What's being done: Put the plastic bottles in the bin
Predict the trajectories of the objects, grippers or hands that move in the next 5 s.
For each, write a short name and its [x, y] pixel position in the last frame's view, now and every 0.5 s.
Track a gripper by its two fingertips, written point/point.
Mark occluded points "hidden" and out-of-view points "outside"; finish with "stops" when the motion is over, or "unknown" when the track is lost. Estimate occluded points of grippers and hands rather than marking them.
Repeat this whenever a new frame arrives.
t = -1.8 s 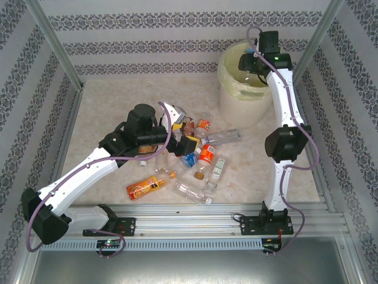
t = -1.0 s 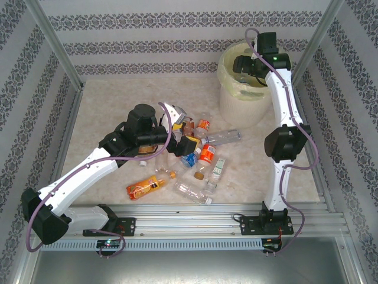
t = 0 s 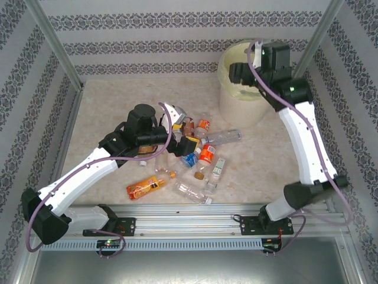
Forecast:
clear bottle with green and white label: [216, 175] [216, 175] [216, 175] [216, 175] [216, 175] [216, 175] [222, 172] [242, 168] [255, 154] [261, 127] [263, 89]
robot's left gripper: [186, 125]/[199, 142] [189, 130]/[198, 150] [190, 134]/[198, 153] stops
robot's right gripper: [235, 69]/[258, 69] [232, 123]/[252, 124] [225, 158]/[242, 164] [212, 166]/[228, 173] [212, 167]/[228, 174] [211, 167]/[226, 173] [215, 166]/[227, 171] [240, 157]/[251, 163] [249, 149]/[261, 154] [255, 121]/[269, 125] [263, 72]/[277, 77]

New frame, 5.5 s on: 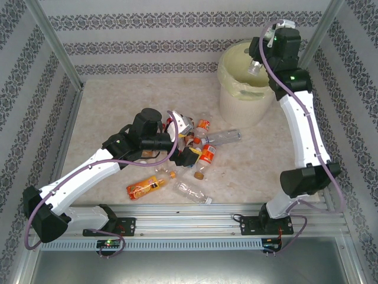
clear bottle with green and white label: [262, 52] [260, 57] [255, 66] hidden hidden hidden hidden hidden hidden hidden hidden
robot's right gripper: [258, 41]/[272, 45] [256, 50]/[269, 54] [249, 62]/[262, 65] [246, 66]/[262, 69] [246, 62]/[265, 66] [245, 64]/[267, 68] [236, 111]/[258, 112] [224, 144]/[243, 146] [210, 150]/[227, 156] [202, 154]/[217, 159] [201, 154]/[213, 159]

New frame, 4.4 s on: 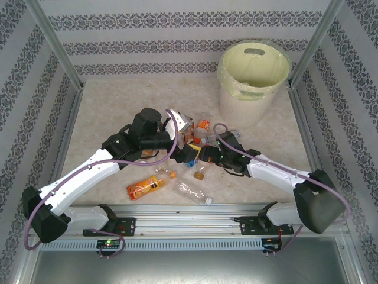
orange-label bottle with gold cap: [205, 160] [205, 160] [209, 159] [225, 156] [243, 145] [255, 114] [257, 84] [259, 55] [255, 63] [251, 71] [247, 79]
robot's left gripper: [188, 130]/[200, 149] [188, 130]/[200, 149] [188, 130]/[200, 149] [188, 130]/[199, 149] [186, 130]/[198, 149] [186, 128]/[198, 148] [188, 115]/[201, 137] [188, 119]/[201, 139] [189, 121]/[202, 139] stops
robot's right gripper: [202, 154]/[218, 159] [201, 155]/[214, 160] [204, 152]/[213, 157] [223, 149]/[232, 153] [241, 139]/[251, 142] [252, 107]/[264, 109] [254, 75]/[267, 76] [258, 48]/[271, 49] [256, 46]/[268, 48] [249, 59]/[260, 61] [245, 70]/[259, 73]

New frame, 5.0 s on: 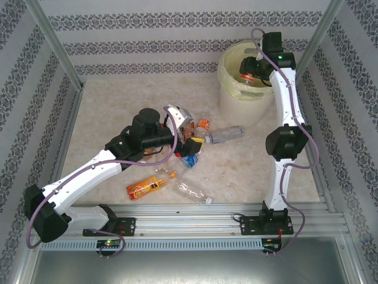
robot's left gripper: [190, 122]/[203, 140] [190, 122]/[203, 141] [190, 122]/[203, 141] [190, 119]/[204, 137] [188, 120]/[200, 140] [161, 141]/[171, 165] [148, 156]/[160, 177] [149, 156]/[161, 176] [146, 153]/[161, 172] [144, 163]/[158, 181] [142, 165]/[157, 182]
robot's right gripper: [245, 69]/[259, 73] [244, 66]/[261, 70] [245, 58]/[264, 60] [224, 97]/[241, 97] [204, 139]/[218, 134] [191, 168]/[207, 157] [186, 181]/[201, 168] [184, 193]/[198, 179] [185, 196]/[199, 182] [190, 199]/[202, 186] [192, 198]/[203, 186]

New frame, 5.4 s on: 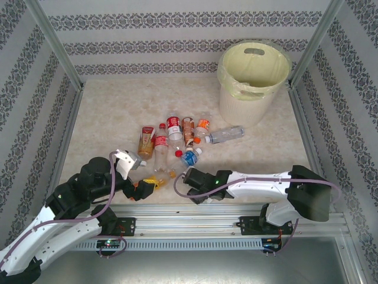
ribbed clear bottle with white cap: [193, 191] [202, 169] [217, 136] [242, 89] [256, 62] [255, 57] [253, 64] [250, 72] [250, 79] hidden hidden
robot's left gripper: [141, 164]/[156, 181] [147, 156]/[162, 173] [175, 130]/[190, 148] [183, 133]/[196, 151] [178, 130]/[193, 148] [184, 132]/[196, 149] [185, 133]/[197, 152] [185, 135]/[197, 153] stops
robot's right gripper: [193, 194]/[202, 184] [199, 175]/[210, 168] [211, 142]/[223, 137] [233, 97]/[248, 95] [250, 67]/[264, 68] [251, 56]/[264, 58] [250, 65]/[262, 68] [246, 76]/[258, 79] [244, 73]/[261, 77] [250, 61]/[272, 66] [237, 87]/[259, 89]

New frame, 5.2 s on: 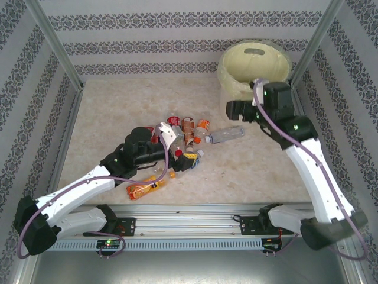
small orange-label bottle with orange cap: [203, 127] [203, 127] [203, 127] [203, 127] [203, 127] [203, 127] [204, 127] [203, 126] [202, 116] [201, 122] [200, 132]
robot's left gripper: [185, 136]/[197, 155] [167, 146]/[183, 161] [158, 155]/[177, 166] [175, 142]/[195, 149] [200, 128]/[215, 133] [197, 122]/[211, 127] [197, 120]/[211, 124] [199, 123]/[209, 126] [199, 114]/[208, 115] [195, 122]/[203, 119] [196, 131]/[203, 127]
robot's right gripper: [231, 105]/[253, 105] [221, 141]/[241, 140] [221, 159]/[237, 158] [225, 166]/[241, 167] [229, 171]/[245, 172] [229, 173]/[245, 174] [229, 173]/[245, 174] [229, 173]/[245, 174] [227, 173]/[243, 174] [217, 162]/[229, 162] [203, 149]/[215, 151]

